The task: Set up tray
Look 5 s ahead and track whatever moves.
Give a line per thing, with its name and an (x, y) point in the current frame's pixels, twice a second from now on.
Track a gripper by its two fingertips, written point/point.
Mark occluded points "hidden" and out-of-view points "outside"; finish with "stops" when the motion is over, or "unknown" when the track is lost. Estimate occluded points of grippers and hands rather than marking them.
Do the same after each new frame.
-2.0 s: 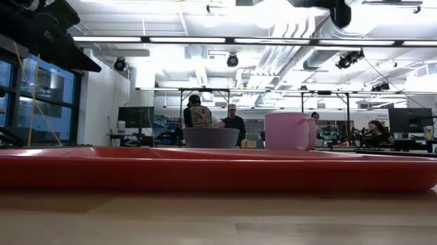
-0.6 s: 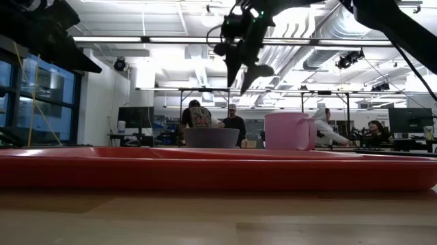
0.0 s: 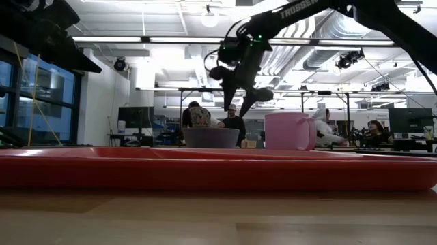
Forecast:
purple bowl: (211, 139) (211, 139) (211, 139) (210, 137) (197, 100) (198, 62) (253, 18) hidden (239, 15) (242, 104) (250, 117)
robot's right gripper: (226, 112)/(238, 118) (229, 125)/(242, 130) (229, 133)/(238, 137) (232, 135)/(232, 135) (223, 125)/(224, 125) (206, 60)/(206, 60) outside outside (273, 28)/(273, 28) (281, 98)/(281, 98) (289, 107)/(289, 107)

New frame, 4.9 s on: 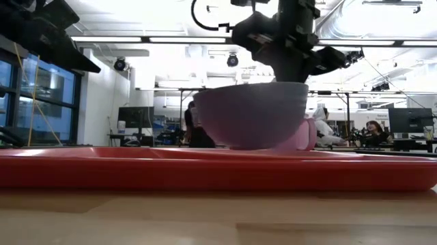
purple bowl: (251, 116) (249, 125) (262, 125) stops
robot's right gripper: (289, 105)/(289, 105) (289, 118)/(289, 118) (302, 120)/(302, 120) (296, 117)/(310, 122) (281, 63)/(299, 75) (299, 27)/(311, 36) (328, 67)/(341, 69) (335, 106)/(353, 106) (333, 136)/(354, 140) (330, 141)/(358, 147) (324, 143)/(352, 150)

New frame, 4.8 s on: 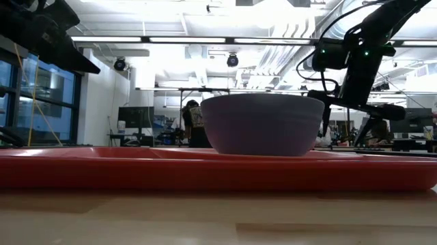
light green cloth napkin: hidden hidden hidden hidden hidden hidden hidden hidden (329, 149) (326, 142) (319, 127)
robot's right gripper: (326, 139)/(354, 146) (328, 152)/(357, 159) (320, 153)/(348, 163) (314, 156)/(341, 166) (317, 159)/(340, 168) (325, 163)/(339, 168) (332, 165)/(339, 168) (335, 167)/(335, 167) (330, 154)/(330, 154) (325, 134)/(325, 134) (316, 101)/(316, 101)

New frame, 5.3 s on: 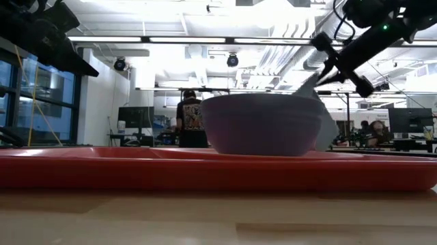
light green cloth napkin: (311, 114) (318, 139) (324, 148) stops
robot's right gripper: (313, 85)/(313, 85) (305, 72)/(305, 72) (297, 74)/(297, 74) (310, 77)/(310, 77) (330, 92)/(330, 92) (331, 100)/(331, 100) (324, 120)/(325, 122) (302, 125)/(309, 130) (305, 141)/(312, 145) (301, 142)/(309, 148) (297, 140)/(304, 148)

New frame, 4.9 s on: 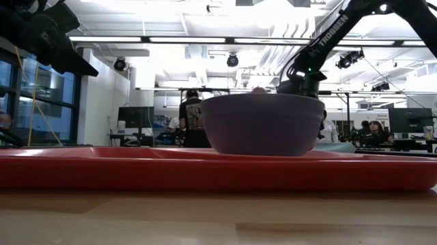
light green cloth napkin: (324, 148) (334, 149) (338, 149) (328, 141) (291, 116) (264, 83) (232, 69) (194, 71) (191, 61) (188, 47) (186, 36)
robot's left gripper: (96, 75)/(95, 74) (96, 75)/(95, 74) (96, 75)/(95, 74) (96, 75)/(95, 74) (96, 75)/(95, 74) (96, 75)/(95, 75) (96, 75)/(96, 75) (97, 74)/(96, 73) (119, 37)/(118, 36) (137, 27)/(137, 17) (151, 25)/(151, 6)
robot's right gripper: (298, 140)/(305, 148) (309, 148)/(316, 155) (322, 157)/(323, 158) (309, 135)/(309, 135) (285, 92)/(285, 92) (256, 55)/(256, 55) (228, 39)/(228, 39) (196, 41)/(196, 41) (183, 21)/(183, 21) outside outside

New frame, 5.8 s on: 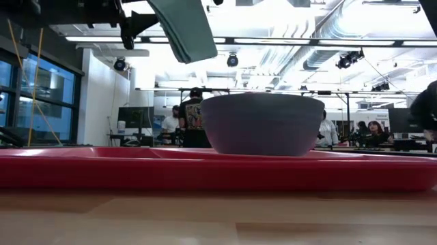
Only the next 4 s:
light green cloth napkin: (182, 18) (182, 14) (182, 18) (180, 19) (174, 27) (149, 42) (117, 66) (109, 80) (100, 83)
robot's left gripper: (164, 16)/outside (171, 18)/outside (170, 7)/(170, 5) (166, 5)/(166, 5) (163, 8)/(163, 7) (150, 23)/(150, 23) (117, 44)/(116, 44) (113, 71)/(112, 72) (122, 71)/(120, 72)

